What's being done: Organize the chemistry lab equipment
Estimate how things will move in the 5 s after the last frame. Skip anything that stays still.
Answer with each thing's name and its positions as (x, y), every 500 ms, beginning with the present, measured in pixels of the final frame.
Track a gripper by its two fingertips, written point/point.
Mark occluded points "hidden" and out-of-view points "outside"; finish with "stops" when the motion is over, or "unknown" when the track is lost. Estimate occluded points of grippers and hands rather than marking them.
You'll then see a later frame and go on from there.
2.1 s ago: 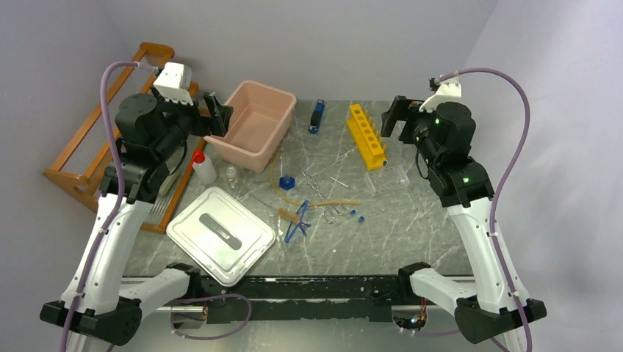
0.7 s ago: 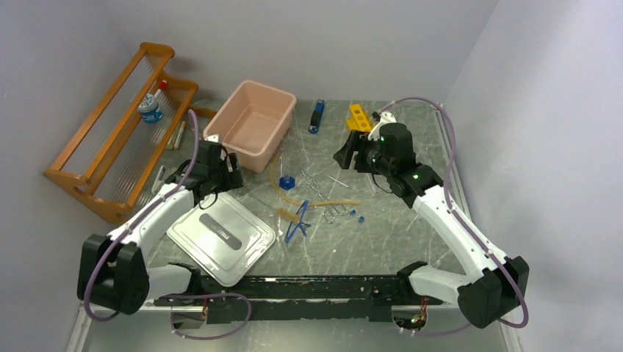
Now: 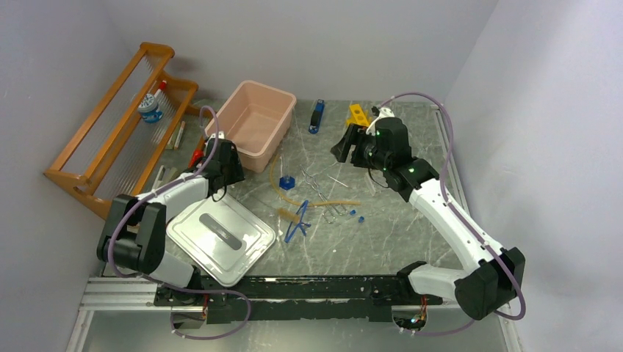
robot's left gripper: (225, 178)/(241, 173) (226, 179)/(239, 175) (221, 178)/(234, 175) (219, 114)/(234, 110) (249, 114)/(262, 112) (254, 119)/(266, 118) (252, 116)/(264, 115) (250, 107)/(271, 105) (231, 81)/(258, 81) (178, 126)/(203, 120) (184, 154)/(209, 147)
robot's right gripper: (332, 149)/(352, 152) (333, 149)/(353, 152) (335, 151)/(355, 155) (334, 152)/(353, 156) (330, 147)/(350, 151) (332, 137)/(352, 143) (331, 138)/(351, 145) (331, 135)/(352, 141) (332, 134)/(359, 141) (329, 140)/(354, 146) (323, 140)/(347, 145)

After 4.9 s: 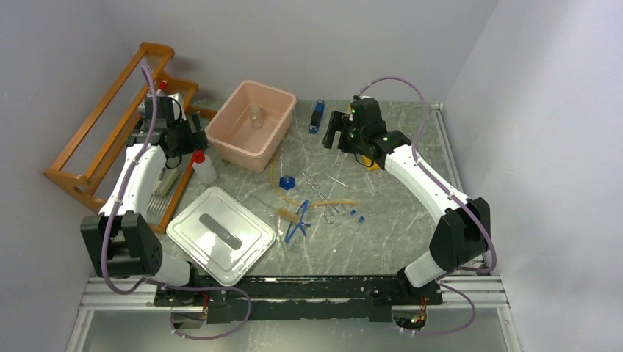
white wash bottle with red cap: (203, 167) (204, 167) (204, 166) (199, 157) (185, 115) (231, 114) hidden hidden hidden (245, 122) (245, 122)
robot's left gripper: (183, 152)/(207, 145) (192, 171)/(214, 165) (197, 164)/(214, 162) (190, 161)/(208, 157) (175, 119)/(194, 114) (229, 119)/(245, 116) (237, 132)/(253, 130) (239, 125)/(254, 123) (235, 119)/(259, 116) (224, 94)/(249, 89) (224, 97)/(249, 100)
robot's right gripper: (324, 141)/(348, 146) (318, 137)/(341, 141) (318, 138)/(342, 141) (319, 138)/(343, 141) (319, 138)/(343, 141) (323, 139)/(347, 143) (324, 138)/(349, 142) (327, 137)/(352, 141) (326, 136)/(351, 140) (318, 139)/(342, 139) (276, 158)/(297, 151)

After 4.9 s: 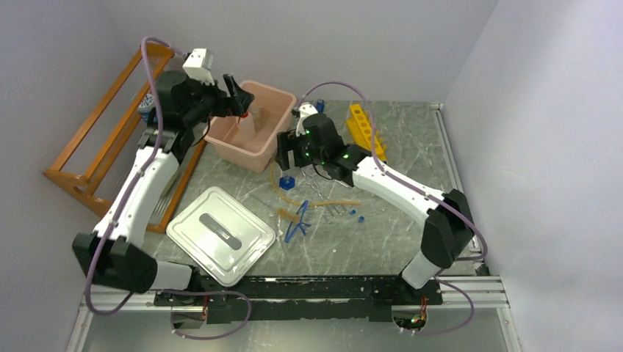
graduated cylinder with blue base: (285, 173) (285, 173) (286, 168) (289, 154) (283, 162) (276, 172) (272, 168) (256, 132) (255, 131) (259, 141) (258, 144)
robot's left gripper: (226, 93)/(252, 95) (218, 129)/(241, 130) (228, 142)/(248, 143) (256, 145)/(269, 152) (279, 148)/(285, 158) (288, 160)/(290, 166) (286, 161)/(287, 165) (267, 117)/(271, 119) (265, 120)/(269, 121) (270, 135)/(274, 136) (271, 136)/(278, 138)
robot's right gripper: (277, 157)/(299, 150) (277, 162)/(289, 158) (285, 155)/(291, 153) (292, 141)/(298, 138) (292, 143)/(296, 141) (287, 149)/(290, 146) (289, 139)/(301, 134) (311, 116)/(328, 115) stops

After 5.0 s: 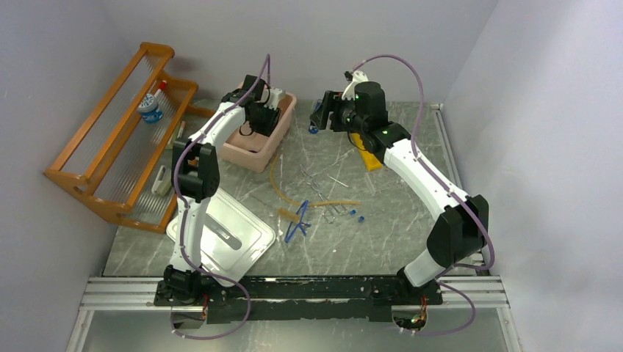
clear glass test tube: (338, 181) (338, 181) (338, 181) (338, 181) (338, 181) (331, 174) (321, 152) (315, 115) (307, 130) (305, 138) (310, 136)
robot's left gripper: (271, 136)/(278, 138) (270, 126)/(279, 130) (261, 91)/(278, 98) (277, 124)/(291, 128) (271, 115)/(287, 117) (262, 107)/(279, 108) (273, 131)/(290, 130) (300, 151)/(312, 151) (313, 149)/(315, 149) (313, 153)/(315, 154) (310, 155)/(311, 157)
robot's right gripper: (312, 116)/(330, 116) (316, 128)/(334, 128) (316, 161)/(334, 157) (316, 173)/(328, 170) (319, 175)/(330, 170) (322, 176)/(326, 173) (317, 153)/(322, 152) (310, 123)/(314, 124) (305, 128)/(308, 128) (307, 123)/(318, 125) (316, 127)/(320, 128)

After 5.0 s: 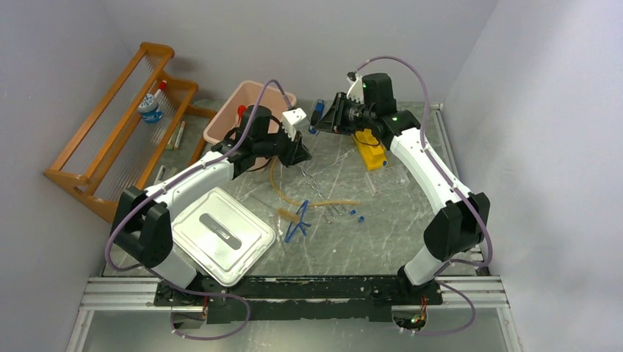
clear glass test tube: (311, 136) (329, 118) hidden hidden hidden hidden (354, 106) stops
robot's left gripper: (310, 154)/(311, 156) (301, 135)/(317, 147) (297, 117)/(313, 123) (296, 126)/(312, 134) (301, 131)/(316, 140) (301, 131)/(315, 140) (300, 130)/(315, 140) (296, 126)/(316, 139) (281, 125)/(302, 134) (278, 135)/(297, 143) (296, 160)/(313, 167)
robot's right gripper: (316, 127)/(320, 128) (334, 105)/(339, 105) (353, 87)/(358, 87) (356, 82)/(362, 82) (358, 88)/(363, 88) (355, 100)/(359, 100) (353, 100)/(359, 100) (351, 95)/(371, 98) (363, 112)/(384, 119) (377, 184)/(390, 191) (365, 217)/(374, 221)

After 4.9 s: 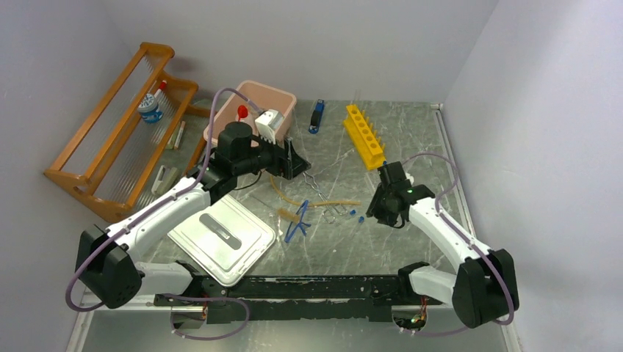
test tube with blue cap: (350, 232) (350, 232) (350, 230) (347, 209) (343, 179) (340, 179) (345, 179) (358, 177) (370, 175) stops
robot's left gripper: (293, 157)/(310, 164) (304, 172)/(321, 179) (302, 173)/(318, 180) (316, 184)/(331, 189) (340, 187)/(348, 190) (342, 184)/(343, 185) (341, 189)/(341, 190) (340, 192)/(341, 193) (323, 168)/(337, 183) (316, 163)/(332, 175) (306, 157)/(323, 167)
robot's right gripper: (369, 215)/(378, 220) (358, 216)/(365, 220) (359, 218)/(362, 219) (354, 189)/(357, 191) (345, 168)/(347, 170) (341, 169)/(348, 173) (347, 169)/(353, 175) (350, 177)/(353, 180) (375, 161)/(378, 163) (375, 157)/(379, 158) (381, 155)/(385, 157)

